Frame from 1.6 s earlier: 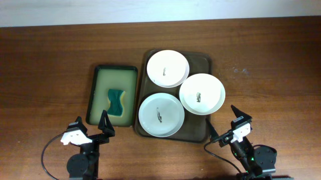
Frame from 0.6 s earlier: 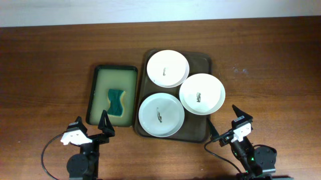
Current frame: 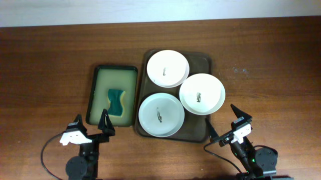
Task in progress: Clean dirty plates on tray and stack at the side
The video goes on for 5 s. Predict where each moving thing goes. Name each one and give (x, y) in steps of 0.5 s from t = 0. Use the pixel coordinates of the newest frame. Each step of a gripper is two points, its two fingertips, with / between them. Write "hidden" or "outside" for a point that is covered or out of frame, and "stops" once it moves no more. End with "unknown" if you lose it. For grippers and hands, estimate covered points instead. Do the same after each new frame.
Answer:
pale blue plate: (161, 114) (161, 114) (161, 114) (162, 114) (163, 113) (164, 111) (165, 110) (166, 108) (169, 105) (171, 102) (172, 100)
cream white plate: (202, 94) (202, 94) (202, 94) (202, 94) (204, 92) (204, 91) (206, 89) (207, 87) (209, 85) (211, 82) (212, 81)
pale pink plate: (168, 69) (168, 69) (168, 69) (168, 69) (168, 69) (168, 69) (168, 69) (168, 68) (169, 64) (169, 61) (170, 59)
green and yellow sponge: (116, 102) (116, 102) (116, 102) (116, 103) (116, 104) (116, 105) (135, 106) (161, 106) (168, 106) (176, 105) (169, 100)
robot's left gripper: (80, 114)/(104, 110) (78, 89)/(106, 84) (94, 83)/(118, 77) (111, 94)/(131, 91) (112, 102)/(123, 100) (109, 102)/(124, 99) (118, 97)/(119, 97) (162, 104)/(162, 104) (180, 104)/(180, 104) (153, 96)/(153, 96) (181, 103)/(181, 103)
robot's right gripper: (207, 118)/(230, 105) (210, 105)/(234, 92) (192, 99)/(207, 98) (182, 115)/(183, 115) (184, 110)/(184, 110) (185, 109)/(185, 109) (186, 109)/(186, 109) (189, 104)/(189, 104) (193, 102)/(193, 102) (190, 103)/(190, 103) (192, 103)/(193, 103)

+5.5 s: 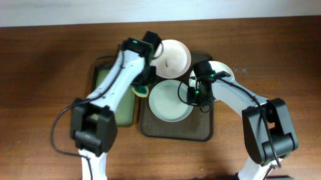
pale blue plate: (171, 100) (172, 95) (173, 90) (176, 88) (184, 89) (222, 88) (267, 87) (257, 89) stops
cream white plate: (212, 81) (212, 81) (212, 81) (212, 81) (212, 81) (212, 81) (212, 81) (212, 81) (210, 84) (207, 88) (183, 105)
green and yellow sponge: (141, 87) (131, 91) (121, 95) (114, 97) stops
robot's left gripper: (143, 84)/(143, 84) (105, 91)/(121, 87) (96, 78)/(122, 72) stops
robot's right gripper: (192, 103)/(192, 103) (196, 94)/(196, 94) (192, 87)/(192, 87) (191, 87)/(191, 87) (191, 87)/(191, 87) (253, 77)/(254, 78) (277, 104)/(278, 106) (238, 74)/(248, 77) (228, 78)/(237, 79) (229, 87)/(229, 87) (202, 109)/(202, 109)

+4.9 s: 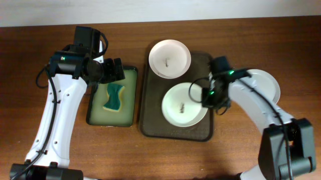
cream white plate: (185, 105) (179, 108) (179, 108) (179, 108) (179, 108) (179, 108) (180, 108) (180, 109) (179, 106) stops
green and yellow sponge: (114, 97) (114, 97) (114, 98) (114, 100) (115, 102) (136, 104) (158, 105) (180, 107) (171, 106) (179, 107) (157, 101)
robot's left gripper: (96, 78)/(122, 72) (97, 78)/(123, 72) (106, 93)/(119, 90) (109, 96)/(117, 95) (115, 104)/(115, 104) (134, 81)/(134, 81) (169, 95)/(169, 95) (182, 107)/(182, 107) (165, 103)/(165, 103) (190, 109)/(190, 109) (159, 98)/(159, 98)
robot's right gripper: (207, 105)/(207, 105) (197, 95)/(203, 95) (198, 97)/(204, 96) (198, 97)/(204, 96) (209, 98)/(216, 98) (200, 103)/(206, 102) (200, 105)/(200, 105) (200, 105)/(200, 105) (197, 105)/(198, 105) (201, 104)/(201, 104) (198, 104)/(198, 104)

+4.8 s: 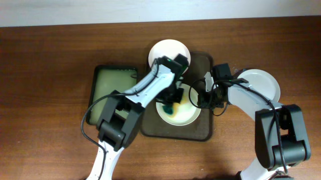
cream white plate: (179, 105) (178, 104) (178, 104) (183, 102) (185, 95) (181, 94) (181, 95) (182, 95) (209, 93) (236, 90) (257, 88)
green and yellow sponge: (171, 107) (137, 93) (116, 89) stops
robot's left gripper: (170, 106)/(170, 106) (147, 83)/(147, 83) (113, 87)/(113, 87) (99, 88)/(124, 83) (87, 83)/(116, 76) stops
robot's right gripper: (199, 104)/(199, 104) (198, 104)/(198, 104) (198, 105)/(198, 105) (204, 103)/(204, 103) (207, 92)/(207, 92) (197, 94)/(197, 94) (197, 94)/(197, 94) (197, 94)/(197, 94) (198, 93)/(198, 93) (244, 82)/(244, 82) (264, 96)/(272, 105)

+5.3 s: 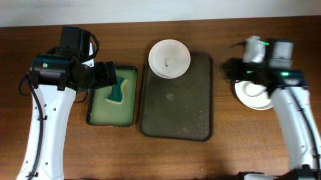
pale pink plate: (170, 59) (172, 65) (178, 80) (183, 105) (182, 105) (182, 105) (182, 105) (182, 105) (181, 103) (181, 103) (177, 102)
green and yellow sponge: (117, 91) (117, 91) (117, 91) (117, 91) (117, 91) (117, 93) (116, 98) (126, 83) (170, 100) (178, 104) (164, 98)
robot's left gripper: (87, 83)/(116, 76) (87, 83)/(116, 76) (87, 83)/(116, 76) (87, 83)/(116, 76) (89, 78)/(117, 71) (114, 85)/(119, 84) (112, 94)/(119, 93) (127, 78)/(127, 78) (171, 95)/(171, 95) (186, 101)/(186, 101) (164, 95)/(164, 95)
robot's right gripper: (222, 66)/(235, 67) (185, 61)/(196, 59) (198, 74)/(198, 74) (200, 104)/(205, 106) (203, 91)/(212, 90) (203, 92)/(212, 91) (207, 94)/(217, 93) (202, 102)/(209, 101) (200, 100)/(200, 100) (201, 100)/(201, 100) (197, 101)/(197, 101)

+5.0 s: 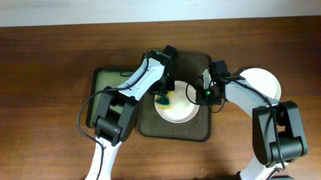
pale pink plate: (177, 102) (181, 100) (175, 100) (176, 101) (179, 99) (184, 94) (187, 92) (187, 90) (203, 88) (245, 84) (257, 86)
green and yellow sponge: (164, 98) (186, 107) (152, 94) (128, 85) (116, 90) stops
robot's left gripper: (164, 95)/(164, 95) (191, 104)/(191, 104) (156, 93)/(156, 93) (120, 85)/(120, 85) (106, 81)/(121, 79) (70, 79)/(104, 72) stops
robot's right gripper: (197, 101)/(197, 101) (200, 100)/(200, 100) (195, 101)/(195, 101) (197, 102)/(197, 102) (201, 102)/(202, 102) (206, 87)/(206, 87) (202, 91)/(202, 91) (202, 92)/(202, 92) (217, 84)/(218, 84) (260, 89)/(260, 89) (224, 76)/(238, 78)

